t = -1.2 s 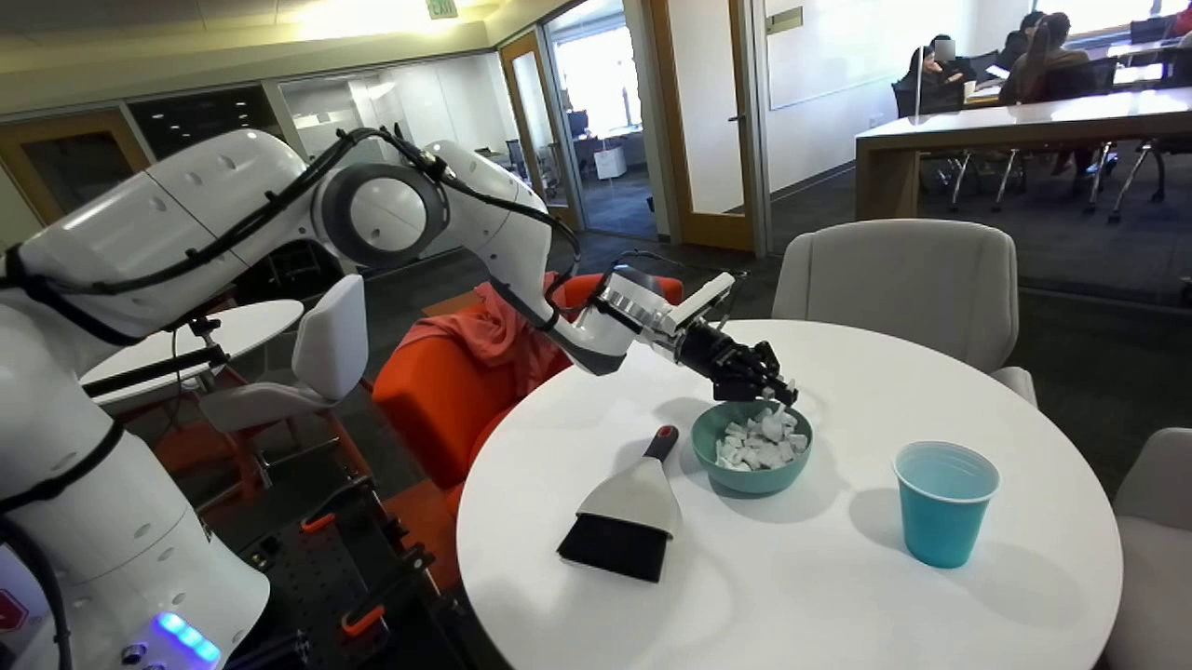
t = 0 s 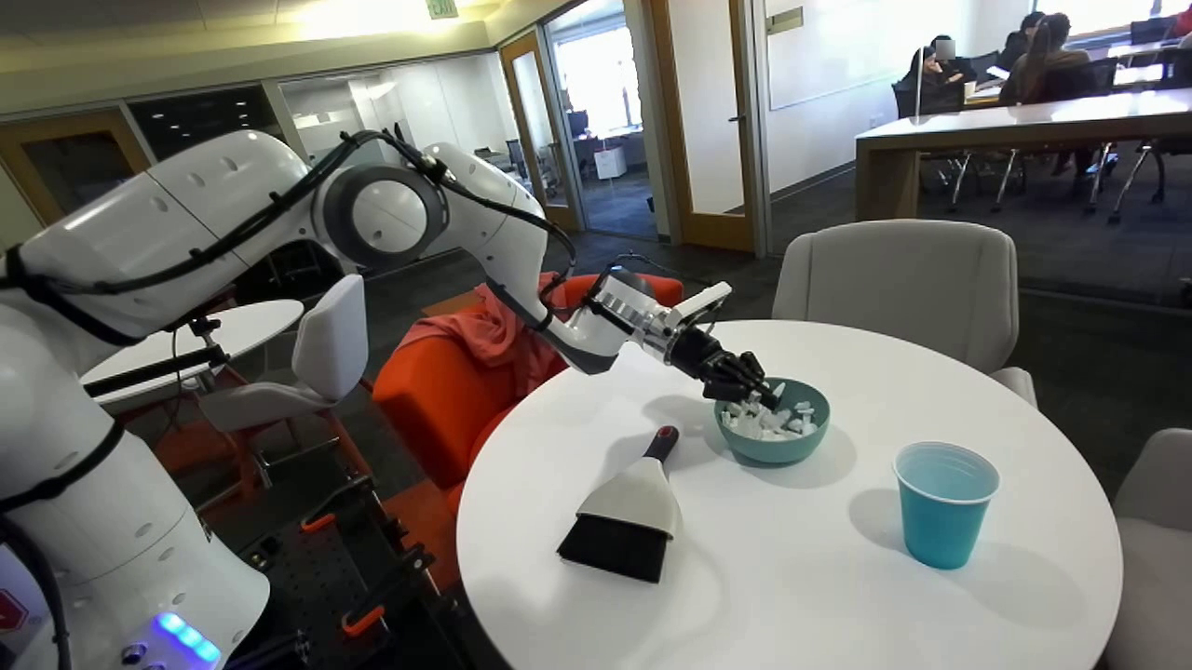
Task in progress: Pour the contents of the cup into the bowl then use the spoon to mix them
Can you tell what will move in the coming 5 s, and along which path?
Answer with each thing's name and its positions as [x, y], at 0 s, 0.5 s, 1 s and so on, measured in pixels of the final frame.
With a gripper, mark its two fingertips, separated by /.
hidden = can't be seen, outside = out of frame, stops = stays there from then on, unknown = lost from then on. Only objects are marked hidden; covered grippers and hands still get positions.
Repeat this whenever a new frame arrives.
white plastic spoon: [756, 408] [766, 409] [779, 408] [788, 404] [791, 396] [787, 394] [780, 397] [773, 400] [777, 404] [783, 405] [792, 404]
gripper: [777, 403]/[776, 404] [790, 407]/[788, 408] [802, 406]/[800, 408] [804, 396]/[802, 398] [811, 385]/[810, 387] [809, 386]/[807, 388] [800, 396]/[798, 398] [793, 393]/[792, 394] [793, 399]/[791, 400] [797, 404]/[795, 405] [814, 393]/[812, 394]

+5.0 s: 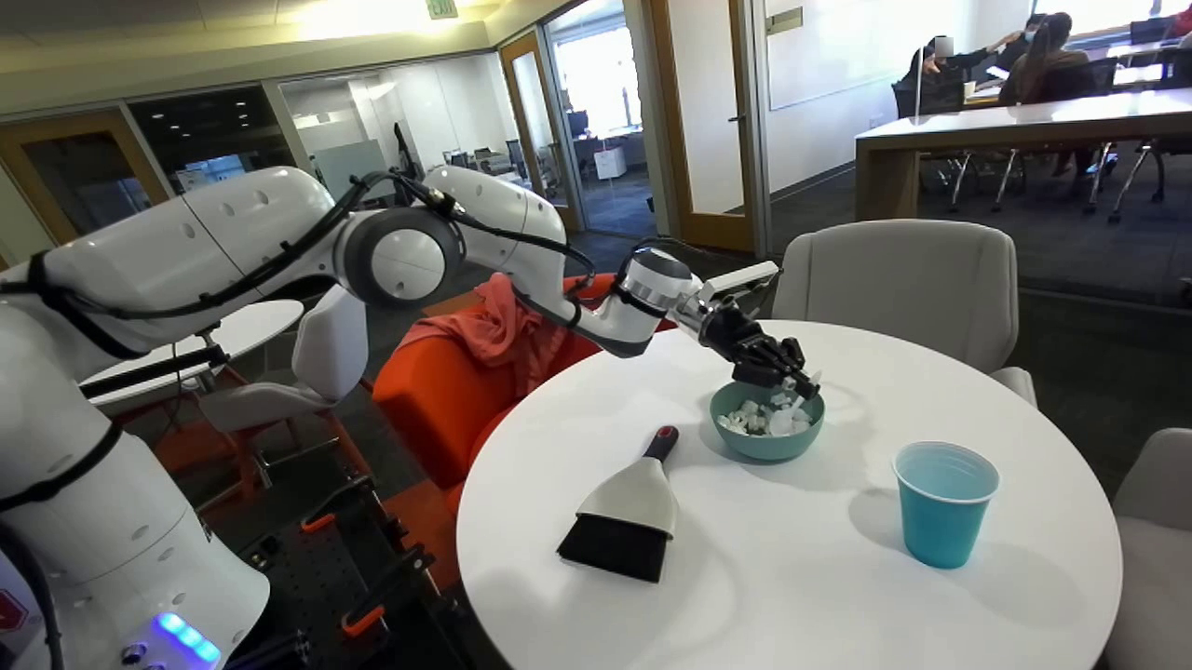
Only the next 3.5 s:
white plastic spoon: [792, 404] [797, 397] [784, 372] [735, 342] [662, 350] [629, 379] [596, 409] [574, 428]
gripper: [814, 393]/[812, 394] [823, 387]/[821, 389] [811, 362]/[809, 364] [761, 330]/[760, 332] [675, 345]/[674, 346] [607, 383]/[607, 385] [596, 398]/[595, 405] [603, 380]/[599, 401]

